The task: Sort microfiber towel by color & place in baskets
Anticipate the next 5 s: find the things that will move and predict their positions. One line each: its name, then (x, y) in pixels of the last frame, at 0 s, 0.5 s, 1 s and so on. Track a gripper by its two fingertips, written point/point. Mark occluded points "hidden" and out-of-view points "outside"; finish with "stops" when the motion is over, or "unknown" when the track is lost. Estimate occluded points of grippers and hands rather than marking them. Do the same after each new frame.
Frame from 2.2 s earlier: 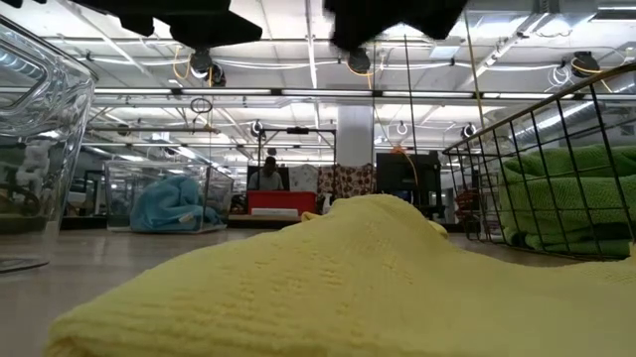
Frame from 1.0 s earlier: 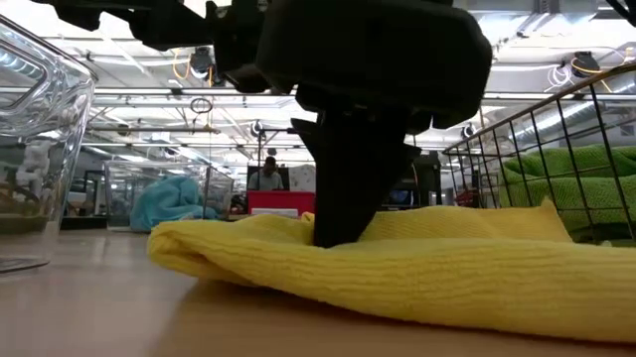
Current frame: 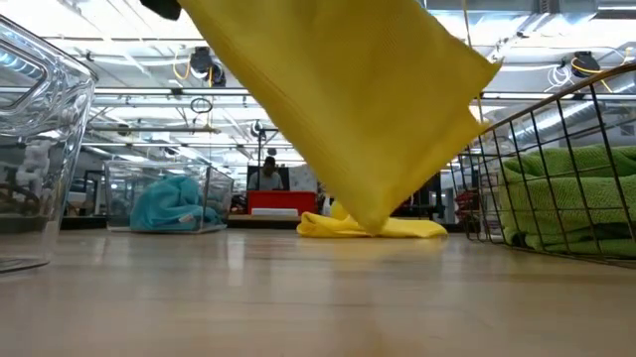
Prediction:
yellow microfiber towel: (343, 74) (363, 55) (365, 43) (332, 55) (329, 55) (319, 55) (297, 41) (271, 19) (266, 43) (269, 61) (261, 45)
robot's right gripper: outside outside outside outside outside outside outside (341, 31)/(361, 44) (357, 47)/(361, 50) outside (275, 59)/(315, 61)

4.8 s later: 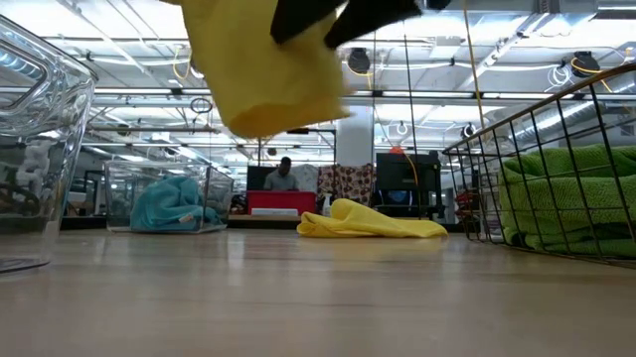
yellow microfiber towel: (263, 50) (257, 37) (251, 25) (234, 17) (210, 11) (187, 6) (186, 9) (202, 13) (218, 17) (230, 22) hidden
robot's right gripper: (277, 39)/(326, 47) (282, 43)/(289, 44) outside outside outside outside outside outside outside outside outside

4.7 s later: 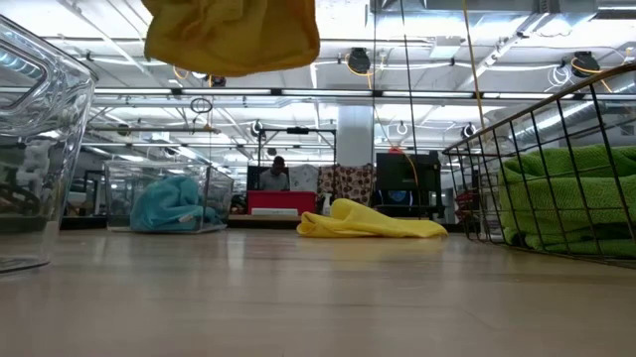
yellow microfiber towel: (234, 22) hidden (3, 74) (16, 98) (9, 181) (15, 184) (8, 194) (8, 195) (10, 210) (14, 213) (16, 212)
clear plastic bin: (32, 149) (32, 149) (32, 149) (41, 150) (53, 150) (57, 150) (50, 151) stops
robot's right gripper: outside outside outside outside outside outside outside outside outside outside (263, 102)/(274, 99)

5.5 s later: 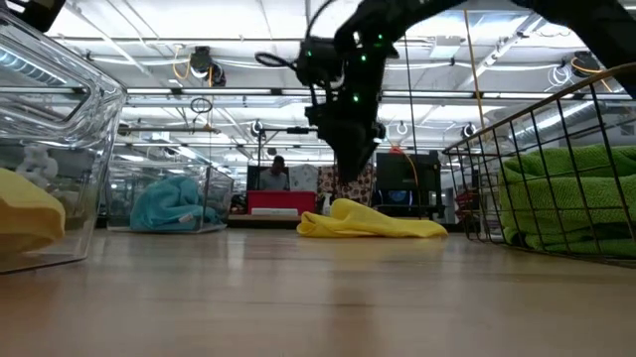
yellow microfiber towel: (368, 222) (368, 223) (366, 225) (345, 212) (279, 149) (227, 82) (229, 62) (242, 58) (255, 53) (255, 52) (241, 59)
robot's left gripper: (4, 25)/outside (6, 26)/outside (13, 26)/(4, 23) (25, 25)/(17, 23) outside outside outside outside outside outside outside
robot's right gripper: (343, 186)/(352, 181) (352, 215)/(366, 210) (352, 237)/(358, 234) (343, 200)/(343, 200) (306, 70)/(307, 70) outside outside outside outside outside outside

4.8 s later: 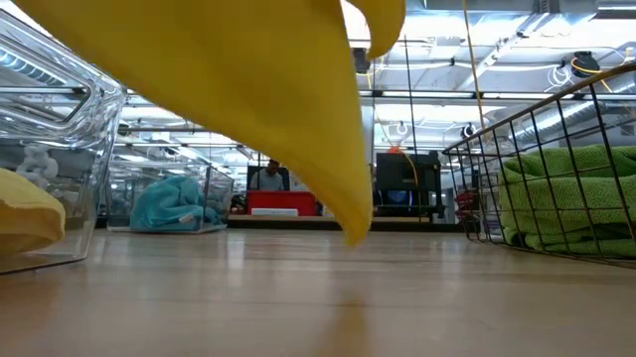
yellow microfiber towel: (243, 55) (236, 65) (219, 60) (215, 58) (200, 67) (230, 61) (304, 24) (314, 39) (305, 45) (337, 20) (351, 5)

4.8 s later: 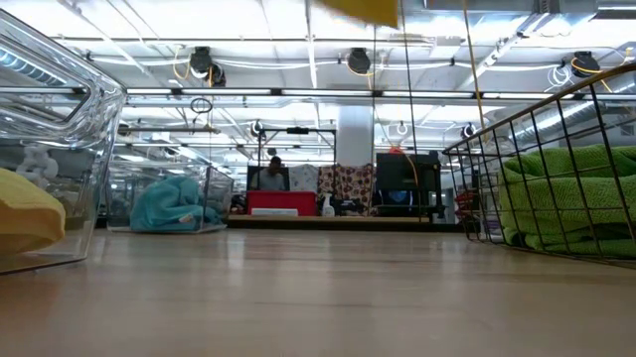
yellow microfiber towel: (360, 3) (341, 8) (290, 3) (82, 26) hidden hidden hidden hidden hidden hidden hidden

